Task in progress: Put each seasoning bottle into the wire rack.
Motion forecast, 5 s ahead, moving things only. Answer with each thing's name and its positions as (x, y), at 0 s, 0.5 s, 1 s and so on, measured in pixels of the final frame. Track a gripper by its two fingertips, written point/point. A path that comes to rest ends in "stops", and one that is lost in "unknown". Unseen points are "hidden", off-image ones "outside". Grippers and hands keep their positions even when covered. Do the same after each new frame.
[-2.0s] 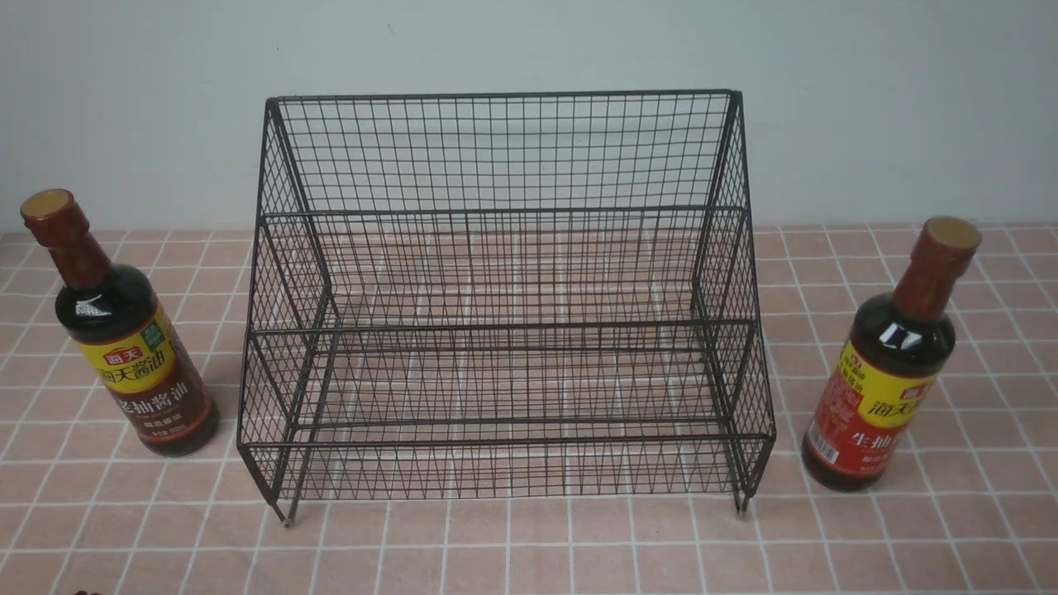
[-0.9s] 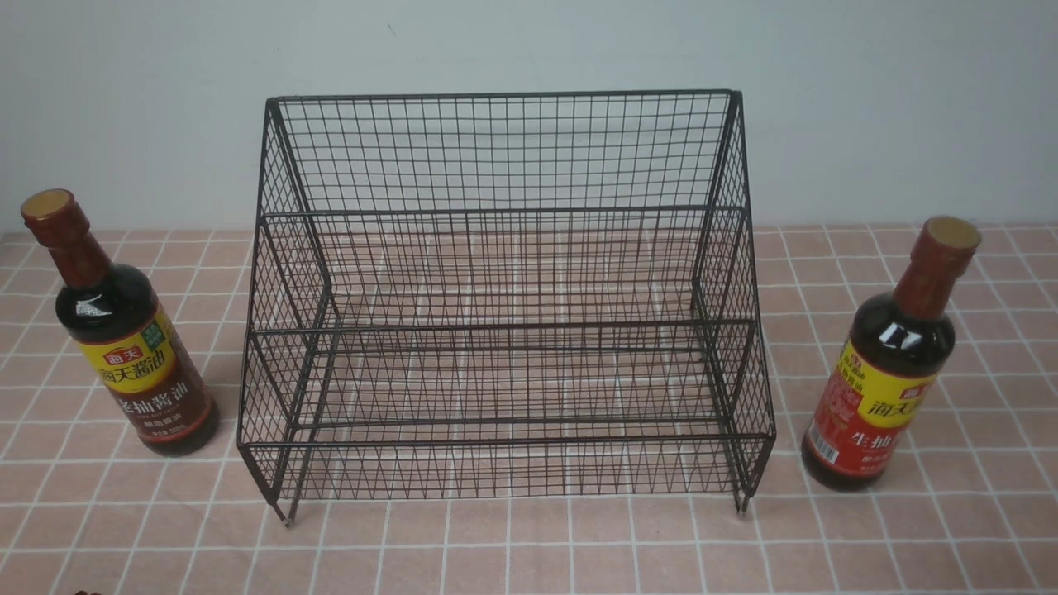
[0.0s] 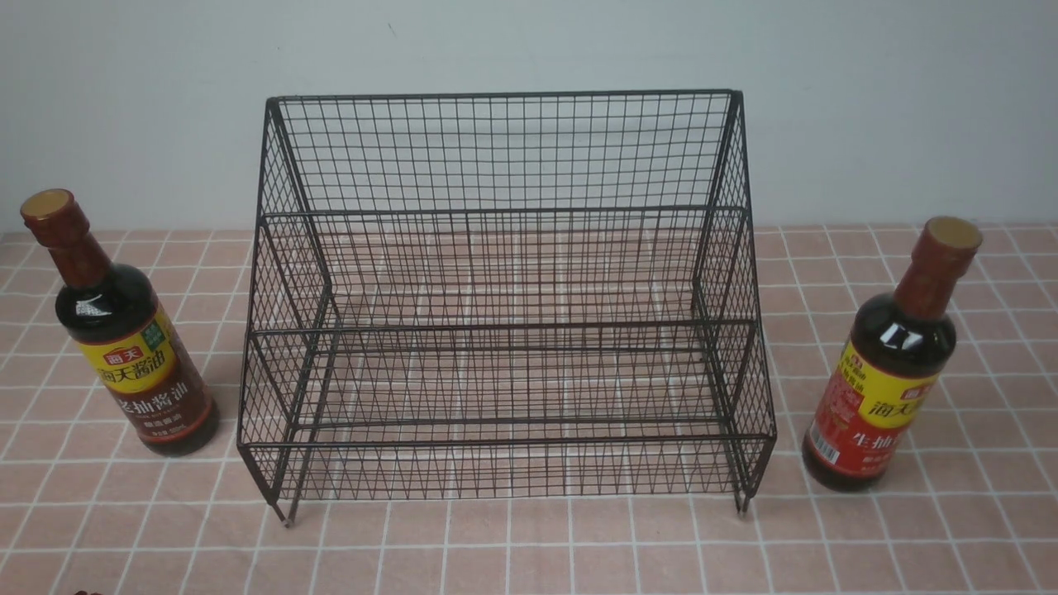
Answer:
red-label soy sauce bottle: (886, 362) (886, 362) (886, 362) (886, 362) (886, 362) (949, 223) (797, 86) (681, 145) (674, 144) (670, 148) (671, 186)
robot's right gripper: outside outside outside (914, 175)/(991, 177) (886, 238)/(926, 236) (968, 26)/(1019, 19) outside outside outside outside (653, 14)/(692, 3)

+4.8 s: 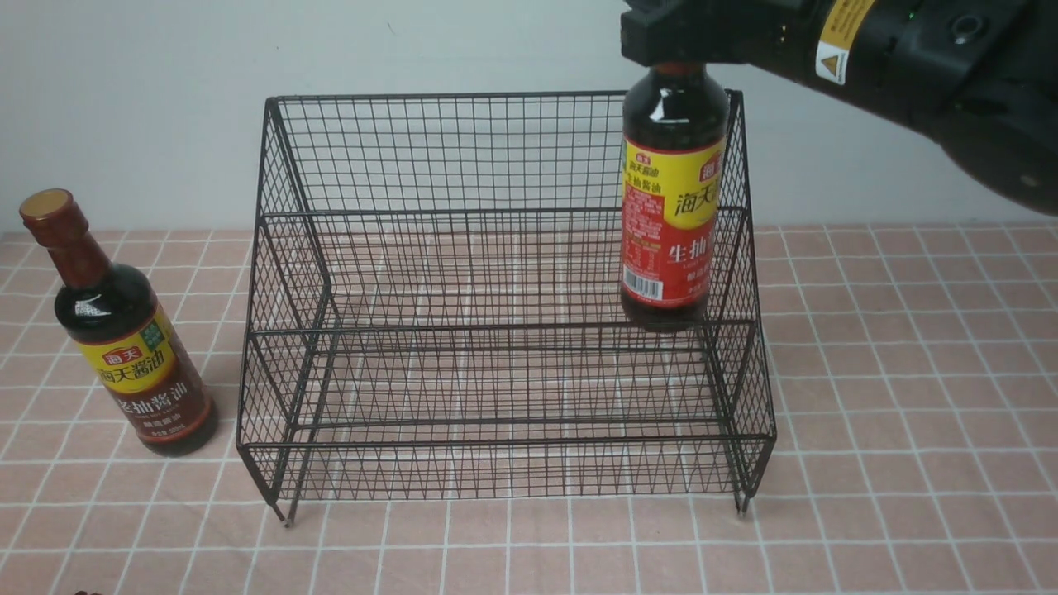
red-label soy sauce bottle: (673, 167) (669, 214) (667, 255) (666, 273) stops
robot's right gripper: outside (667, 56)/(706, 47) (638, 110)/(676, 100) (622, 121)/(666, 109) outside outside outside outside outside outside outside

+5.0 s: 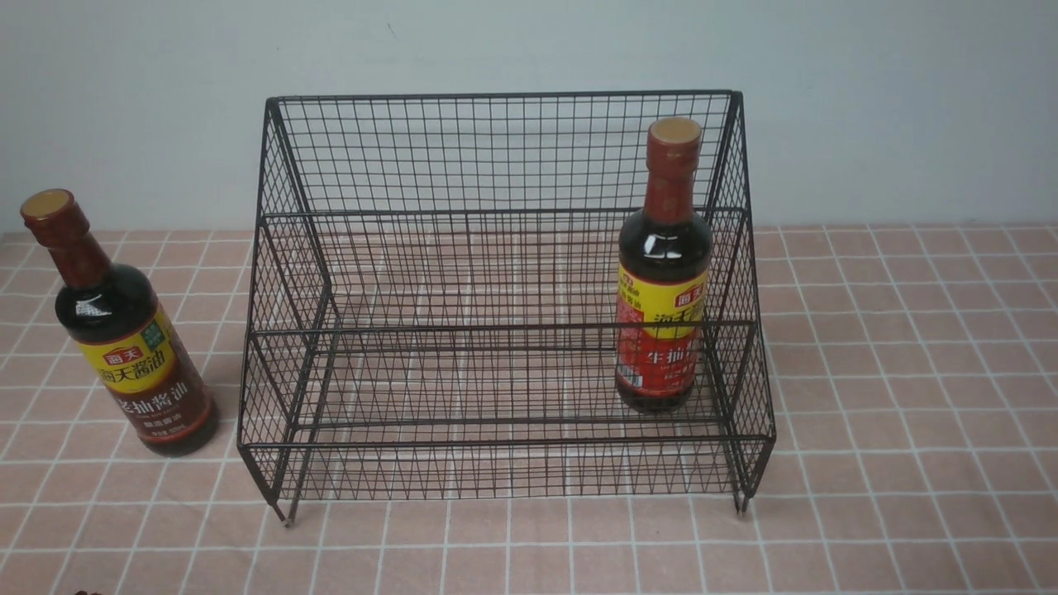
brown-label soy sauce bottle: (124, 332) (124, 332) (124, 332) (124, 332) (124, 332) (124, 332) (124, 332) (124, 336) (92, 102) (190, 28) (354, 74)
robot's left gripper: outside outside outside outside outside/(27, 152) outside/(77, 153) (16, 218)/(117, 210) (65, 219)/(112, 216) outside outside outside

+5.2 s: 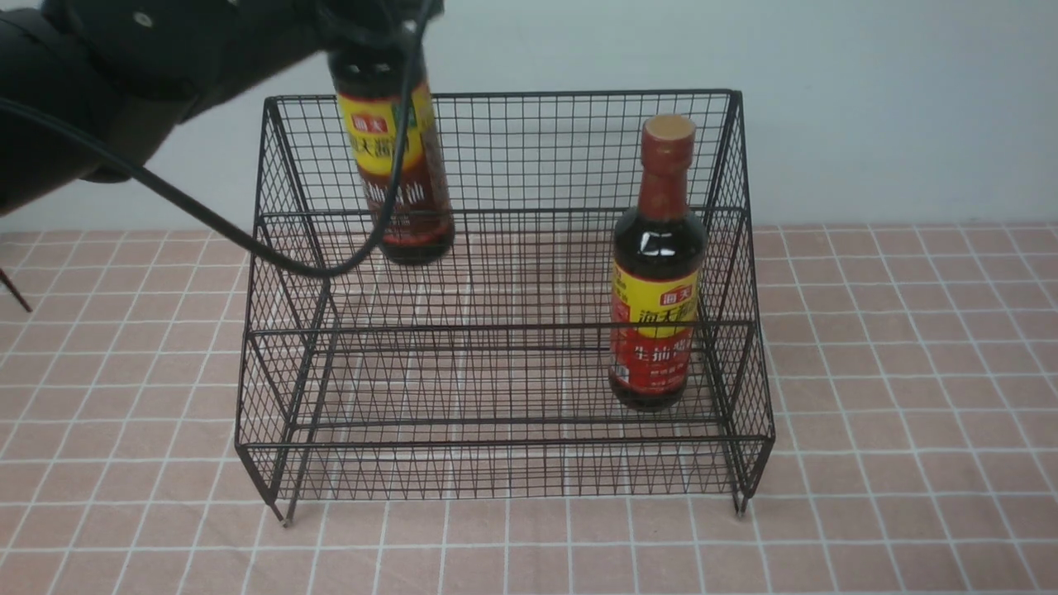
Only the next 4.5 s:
brown-label soy sauce bottle: (388, 114) (430, 208) stops
robot's left gripper: outside (432, 96)/(464, 102) (424, 52)/(481, 65) outside (107, 217)/(107, 217) outside outside outside stops

